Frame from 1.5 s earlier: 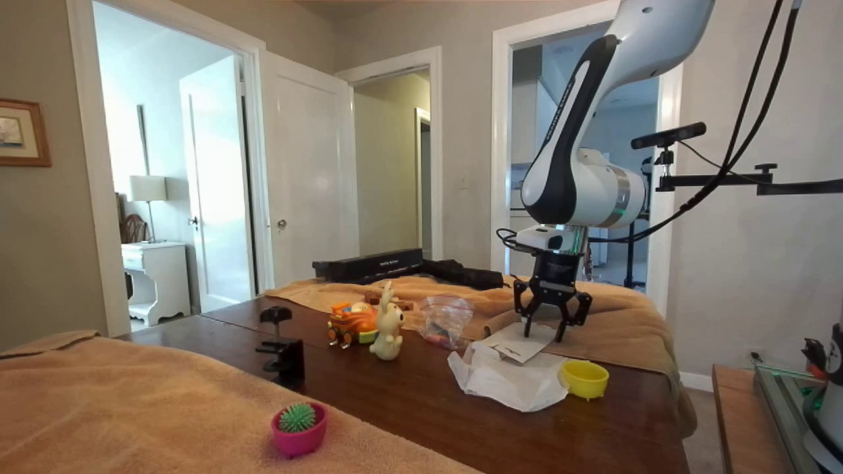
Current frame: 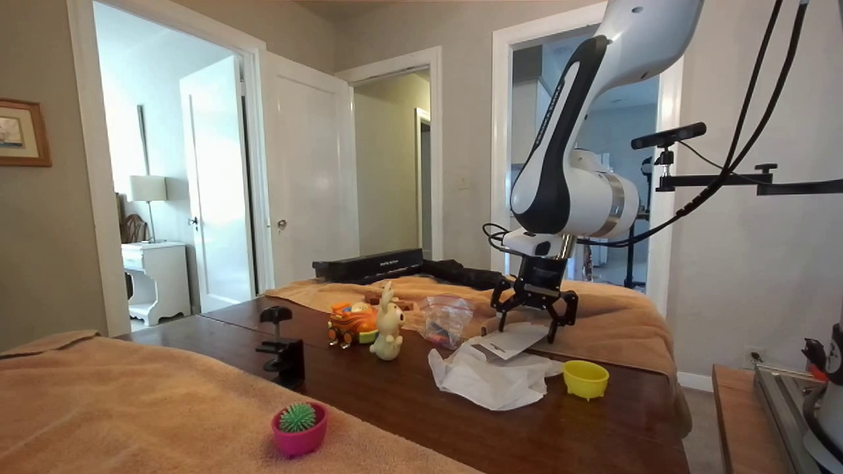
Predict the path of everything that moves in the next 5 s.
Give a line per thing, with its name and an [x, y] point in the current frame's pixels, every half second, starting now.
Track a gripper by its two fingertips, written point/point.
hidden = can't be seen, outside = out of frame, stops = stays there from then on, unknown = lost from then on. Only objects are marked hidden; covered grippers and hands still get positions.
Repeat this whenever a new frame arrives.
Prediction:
flattened white cardboard box: [508, 341] [503, 339] [494, 336] stops
gripper: [501, 330]/[546, 340] [494, 327]/[539, 339] [490, 318]/[535, 331] [492, 315]/[535, 328] [500, 321]/[526, 330] [493, 312]/[535, 325] [496, 305]/[539, 320] [492, 300]/[533, 315] [491, 309]/[532, 323] [490, 316]/[531, 330] [499, 323]/[522, 331]

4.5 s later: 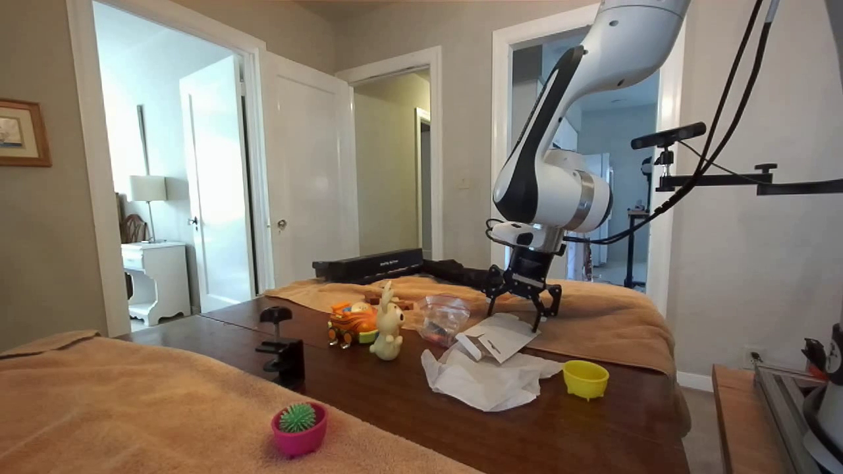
flattened white cardboard box: [497, 337] [493, 337] [495, 338] [497, 338] [500, 340] [502, 342] [503, 342] [519, 350] [525, 354] [528, 349] [519, 338]
gripper: [490, 315]/[531, 330] [499, 323]/[523, 332] [486, 312]/[522, 326] [483, 312]/[523, 326] [490, 320]/[529, 328] [493, 323]/[516, 327] [487, 322]/[530, 327] [504, 337]/[550, 335] [514, 343]/[553, 339] [524, 344]/[541, 342] [518, 325]/[521, 325]

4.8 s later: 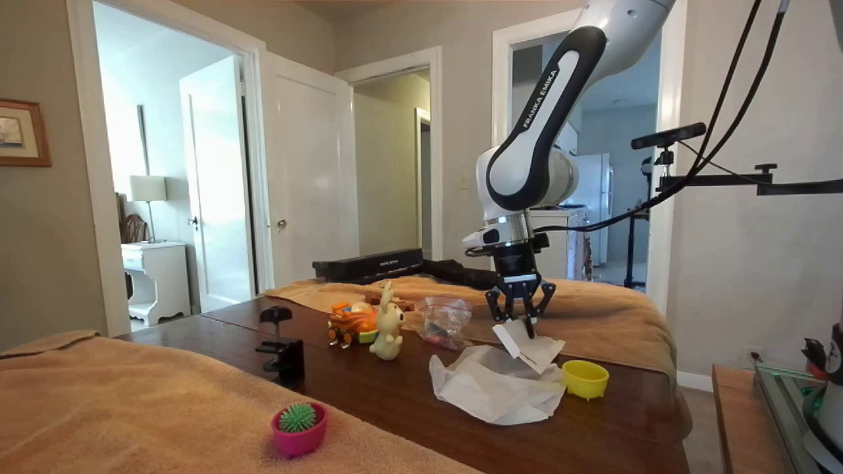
flattened white cardboard box: [529, 345] [507, 331] [498, 332] [494, 331] [497, 332] [499, 334] [504, 336] [522, 342] [531, 352] [530, 348] [530, 345]
gripper: [525, 336]/[530, 336] [506, 311]/[509, 311] [496, 306]/[499, 306] [495, 309]/[498, 310] [500, 314]/[503, 315] [500, 315]/[503, 316] [501, 316]/[504, 317] [511, 334]/[535, 338] [507, 336]/[555, 342] [511, 340]/[551, 345] [516, 341]/[538, 344]

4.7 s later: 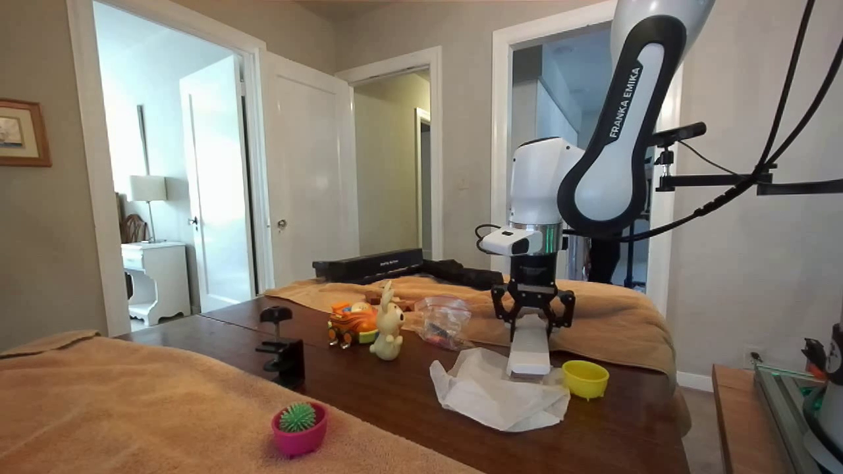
gripper: [513, 340]/[543, 344] [521, 342]/[531, 343] [512, 339]/[542, 343] [510, 338]/[546, 343] [505, 340]/[554, 346] [498, 318]/[552, 322] [494, 283]/[544, 286] [479, 272]/[523, 281] [470, 279]/[499, 293] [467, 285]/[493, 299] [471, 280]/[476, 294]

